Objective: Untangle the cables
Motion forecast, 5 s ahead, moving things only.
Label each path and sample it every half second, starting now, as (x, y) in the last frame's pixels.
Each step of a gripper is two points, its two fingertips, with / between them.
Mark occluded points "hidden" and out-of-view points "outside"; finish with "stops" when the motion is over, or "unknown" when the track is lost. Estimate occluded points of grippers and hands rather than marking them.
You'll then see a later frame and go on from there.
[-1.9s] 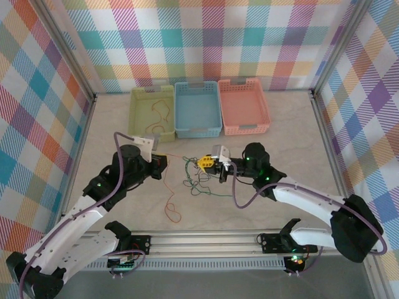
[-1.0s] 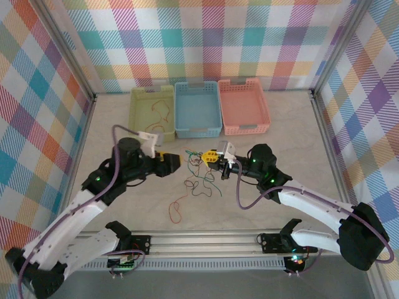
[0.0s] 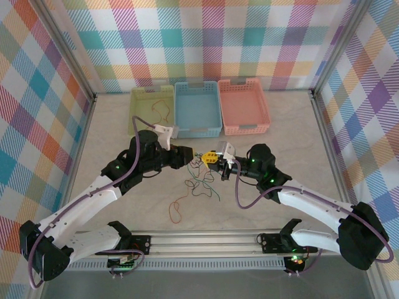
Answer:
green cable: (201, 174) (198, 180) (197, 182) (197, 183) (197, 185) (199, 183) (202, 181) (202, 185) (197, 192) (198, 191) (200, 186)
black cable: (196, 161) (196, 162) (197, 165) (198, 168) (198, 169) (200, 169) (203, 169) (200, 174) (199, 180) (199, 180) (198, 176)
robot's left gripper: (187, 147)/(194, 149) (194, 147)/(194, 147) (194, 151)/(194, 151) (195, 154)/(195, 154) (196, 154)/(196, 154) (197, 155)/(197, 155) (195, 155)/(195, 155) (195, 159)/(195, 159) (202, 161)/(202, 162) (203, 163)/(203, 163) (192, 154)/(193, 154)
robot's right gripper: (203, 156)/(204, 155) (204, 157)/(204, 156) (208, 163)/(211, 155) (203, 168)/(205, 161) (202, 172)/(203, 164) (203, 164)/(203, 163) (211, 157)/(211, 157) (202, 170)/(202, 170) (198, 169)/(198, 169) (201, 164)/(202, 162) (210, 162)/(215, 150)

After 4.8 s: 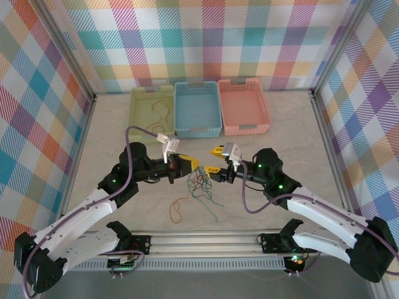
green cable: (201, 188) (198, 184) (196, 181) (193, 178) (192, 171) (196, 163) (199, 159) (199, 160) (199, 162) (195, 166) (191, 167)
orange cable: (183, 199) (182, 197) (181, 195) (180, 193) (180, 193) (184, 187) (186, 184) (186, 184) (186, 184) (184, 187) (185, 190)
black cable: (199, 178) (197, 174) (194, 169) (191, 164) (192, 165) (195, 157) (196, 153) (195, 153) (194, 153) (191, 158) (194, 162)
robot's left gripper: (198, 160)/(198, 160) (189, 148)/(189, 148) (187, 147)/(187, 147) (184, 149)/(184, 149) (182, 150)/(183, 150) (156, 157)/(169, 164) (185, 166)/(193, 171) (191, 162)/(198, 166) (196, 162)/(196, 162) (184, 162)/(184, 162) (177, 166)/(177, 166)
robot's right gripper: (205, 165)/(211, 151) (199, 164)/(201, 159) (196, 162)/(200, 152) (197, 168)/(200, 161) (198, 166)/(198, 165) (205, 153)/(205, 152) (206, 152)/(206, 151) (205, 152)/(205, 152) (205, 153)/(205, 152) (211, 153)/(211, 152) (215, 148)/(215, 148)

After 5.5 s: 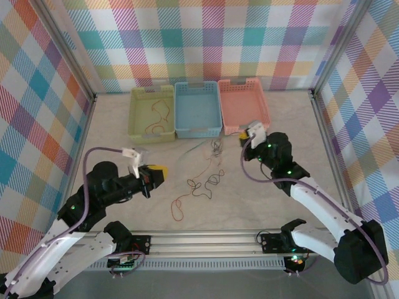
green cable: (201, 146) (219, 135) (213, 153) (209, 167) (214, 163) (218, 155) (227, 133) (232, 117) (238, 101) (244, 75) (241, 84)
orange cable: (193, 183) (222, 162) (216, 178) (211, 190) (211, 190) (205, 193) (215, 176) (222, 167) stops
black cable: (206, 184) (226, 166) (220, 174) (216, 180) (216, 182) (216, 182) (218, 168) (220, 162) (219, 165) stops
black cable: (216, 148) (228, 140) (220, 158) (212, 173) (210, 175) (207, 175) (220, 160) (225, 160) (220, 174) stops
robot's left gripper: (165, 167)/(165, 167) (160, 164)/(162, 166) (184, 145)/(198, 153) (202, 144)/(213, 157) (222, 154)/(226, 159) (203, 166)/(205, 168) (189, 173)/(191, 174) (194, 160)/(207, 169) (191, 156)/(204, 164) (179, 162)/(193, 169) (179, 163)/(193, 171)
robot's right gripper: (243, 134)/(243, 134) (253, 135)/(253, 135) (234, 143)/(235, 142) (233, 144)/(233, 144) (234, 142)/(234, 142) (250, 128)/(250, 128) (273, 116)/(274, 116) (267, 106)/(267, 106) (275, 101)/(275, 101) (274, 93)/(274, 93) (266, 104)/(266, 104)

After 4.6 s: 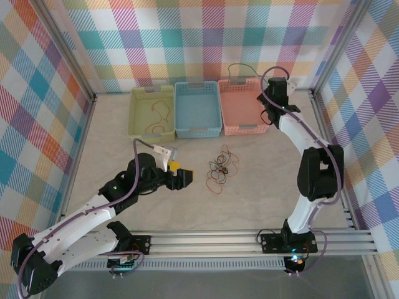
green cable: (241, 70) (242, 88) (243, 97) (244, 100) stops
black cable: (219, 165) (219, 165) (219, 165) (219, 165) (218, 163) (211, 150) (203, 146) (193, 145) (195, 107) (203, 111) (203, 117)
robot's left gripper: (179, 162)/(193, 170) (180, 163)/(194, 171) (184, 166)/(198, 172) (205, 165)/(219, 169) (215, 169)/(220, 170) (211, 154)/(211, 154) (197, 153)/(198, 153) (186, 151)/(186, 152) (185, 102)/(185, 102) (198, 97)/(203, 97) (187, 115)/(200, 116)
robot's right gripper: (271, 94)/(272, 94) (264, 105)/(265, 105) (265, 103)/(275, 110) (270, 135)/(280, 140) (267, 137)/(277, 141) (252, 138)/(261, 139) (213, 158)/(220, 145) (211, 145)/(215, 140) (210, 158)/(220, 142) (213, 157)/(225, 143) (239, 144)/(251, 142)

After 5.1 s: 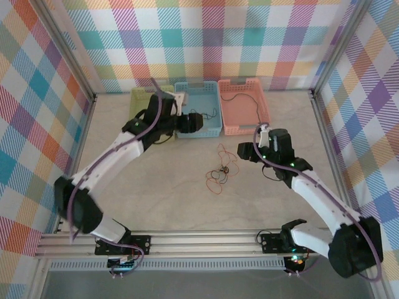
orange cable: (223, 169) (223, 169) (223, 166) (223, 164) (223, 152) (224, 151) (224, 147) (223, 148) (223, 147) (222, 149) (222, 151)
black cable: (219, 174) (220, 174) (223, 168) (227, 163) (229, 155) (227, 151) (233, 142) (228, 149) (231, 145) (232, 147) (230, 149)
robot's left gripper: (187, 117)/(201, 119) (185, 149)/(198, 152) (194, 151)/(207, 150) (208, 159)/(220, 161) (209, 158)/(221, 161) (214, 152)/(226, 156) (177, 164)/(191, 169) (205, 143)/(216, 154) (219, 140)/(227, 150) (221, 139)/(227, 147) (222, 141)/(226, 146)
robot's right gripper: (239, 146)/(251, 146) (230, 161)/(237, 163) (236, 143)/(236, 143) (235, 136)/(235, 136) (232, 120)/(232, 120) (232, 113)/(232, 113) (231, 108)/(231, 108) (230, 108)/(230, 108) (229, 109)/(229, 109) stops

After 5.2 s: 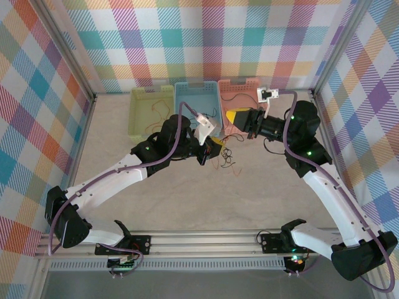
orange cable: (226, 149) (224, 149) (265, 146) (271, 139) (238, 85) (219, 80) (207, 91) (195, 101) (195, 104) stops
black cable: (229, 152) (223, 151) (189, 177) (161, 172) (169, 170) (172, 169) (171, 169) (170, 169) (166, 142) (163, 116) (165, 119)
robot's left gripper: (224, 143)/(224, 144) (216, 144)/(216, 144) (176, 163)/(177, 163) (146, 156)/(147, 156) (151, 152)/(151, 152) (155, 161)/(155, 161) (156, 162)/(156, 162) (161, 158)/(162, 158) (161, 116)/(161, 116) (146, 93)/(148, 92) (131, 130)/(152, 124)
robot's right gripper: (229, 111)/(229, 111) (234, 111)/(234, 111) (290, 117)/(290, 117) (278, 114)/(278, 114) (244, 66)/(245, 65) (205, 34)/(205, 34) (199, 62)/(199, 62) (203, 100)/(212, 99) (220, 132)/(229, 125) (232, 134)/(245, 127) (239, 131)/(261, 124)

